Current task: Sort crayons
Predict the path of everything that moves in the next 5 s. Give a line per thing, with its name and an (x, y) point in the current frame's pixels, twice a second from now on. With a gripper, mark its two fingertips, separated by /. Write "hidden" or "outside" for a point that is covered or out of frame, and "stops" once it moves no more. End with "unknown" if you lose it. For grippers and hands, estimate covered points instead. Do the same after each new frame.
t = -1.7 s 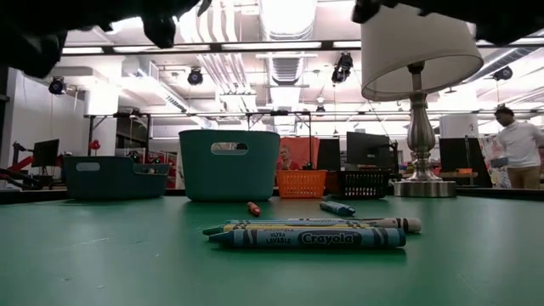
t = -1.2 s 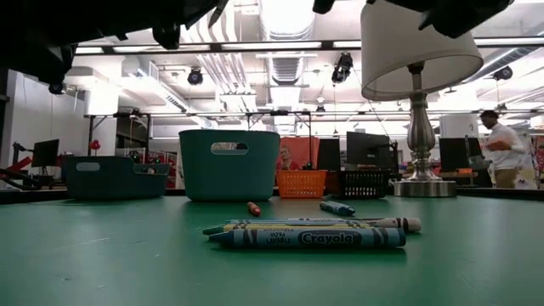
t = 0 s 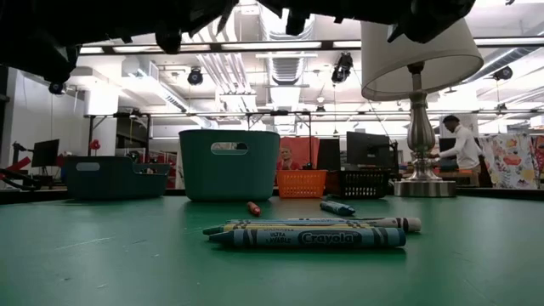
robot's left gripper: outside (223, 45)/(233, 38) (224, 45)/(233, 38) (227, 43)/(237, 35) (246, 45)/(255, 41) (256, 118)/(249, 124) (253, 173)/(236, 185) (255, 195)/(235, 207) (259, 195)/(238, 204) (251, 199)/(244, 202) (244, 202)/(244, 202)
robot's right gripper: outside (298, 80)/(299, 80) (332, 134)/(332, 134) (331, 140)/(342, 137) (315, 112)/(326, 114) (316, 88)/(323, 97) (320, 92)/(327, 100) (320, 92)/(327, 101) (322, 94)/(328, 102) stops

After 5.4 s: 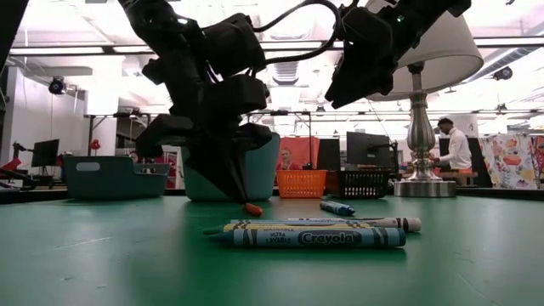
orange crayon: (252, 208) (249, 208) (249, 208) (249, 208) (250, 208) (254, 209) (244, 199) (210, 124) (179, 105) (147, 116) (133, 140)
robot's left gripper: (241, 200)/(241, 200) (241, 188)/(241, 188) (247, 132)/(247, 132) (255, 143)/(251, 143) (256, 196)/(238, 200) (254, 229)/(240, 232) (249, 212)/(249, 212) (226, 119)/(226, 119) (199, 95)/(199, 95) (154, 120)/(154, 120) (140, 141)/(140, 141)

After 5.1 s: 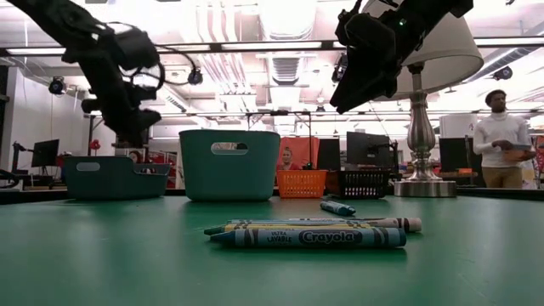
robot's left gripper: (137, 145)/(137, 145) (124, 163)/(125, 163) (122, 171)/(123, 172) (122, 172)/(123, 173) (141, 145)/(145, 147) (174, 83)/(178, 81) (183, 63)/(185, 60) (185, 62)/(187, 60) (186, 60)/(188, 57) (187, 57)/(189, 55) (189, 53)/(191, 51)
robot's right gripper: (333, 105)/(339, 112) (333, 105)/(338, 111) (333, 105)/(338, 111) (333, 105)/(338, 111) (326, 92)/(333, 102) (328, 96)/(338, 105) (425, 118)/(425, 117) (404, 52)/(407, 74) (383, 108)/(403, 119) (342, 168)/(363, 169) (334, 195)/(356, 193)

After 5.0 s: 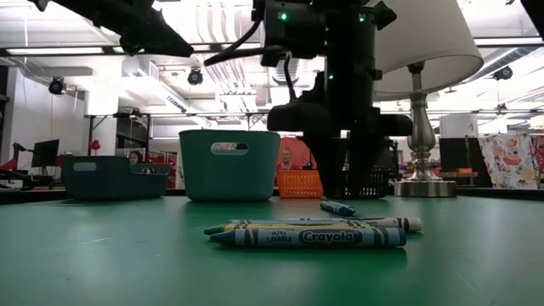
blue crayon: (338, 207) (338, 207) (342, 207) (348, 207) (353, 207) (353, 207) (359, 204) (375, 188) (349, 134) (297, 81) (302, 113)
robot's left gripper: (189, 53)/(191, 51) (189, 53)/(191, 51) (189, 54)/(191, 51) (189, 54)/(191, 52) (188, 55)/(190, 52) (188, 56)/(190, 54) (188, 56)/(190, 54) (188, 56)/(190, 53) (189, 55)/(191, 52) (201, 51)/(203, 47) (208, 51)/(210, 46)
robot's right gripper: (334, 195)/(356, 193) (332, 198)/(353, 194) (335, 201)/(356, 197) (351, 185)/(370, 180) (335, 185)/(358, 183) (344, 193)/(365, 190) (357, 213)/(377, 209) (379, 207)/(379, 207) (357, 131)/(357, 131) (293, 63)/(293, 63) (301, 99)/(301, 99)

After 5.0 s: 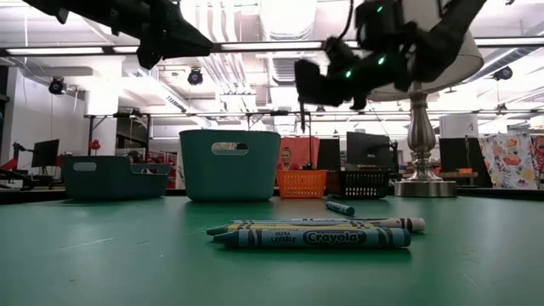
blue crayon: (302, 113) (298, 143) hidden hidden hidden hidden hidden hidden hidden hidden hidden
robot's left gripper: (208, 51)/(210, 46) (208, 52)/(210, 47) (208, 53)/(210, 48) (208, 31)/(210, 26) (205, 20)/(206, 15) (200, 23)/(201, 16) (202, 26)/(203, 19) (205, 34)/(206, 28) stops
robot's right gripper: (301, 99)/(301, 99) (297, 130)/(297, 130) (290, 138)/(296, 138) (275, 66)/(280, 69) (308, 59)/(310, 64) (335, 79)/(338, 85) (411, 127)/(415, 130) (446, 156)/(439, 158) (437, 186)/(422, 186) (417, 216)/(394, 208) (403, 236)/(389, 229)

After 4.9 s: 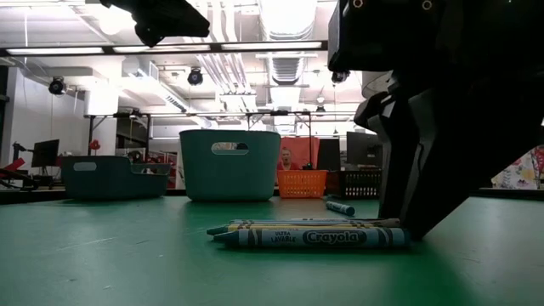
white crayon: (357, 224) (358, 225) (331, 184) (305, 144) (289, 119) hidden hidden hidden hidden hidden hidden
robot's left gripper: (206, 33)/(207, 28) (206, 33)/(207, 28) (206, 33)/(207, 27) (209, 27)/(209, 21) (205, 24)/(205, 18) stops
robot's right gripper: (407, 237)/(389, 228) (395, 233)/(392, 232) (404, 196)/(403, 196) (322, 127)/(322, 128) (333, 135)/(333, 135) (368, 164)/(368, 164) (358, 164)/(365, 161) (328, 141)/(335, 141) (326, 145)/(336, 146) (338, 186)/(350, 185) (337, 212)/(351, 211)

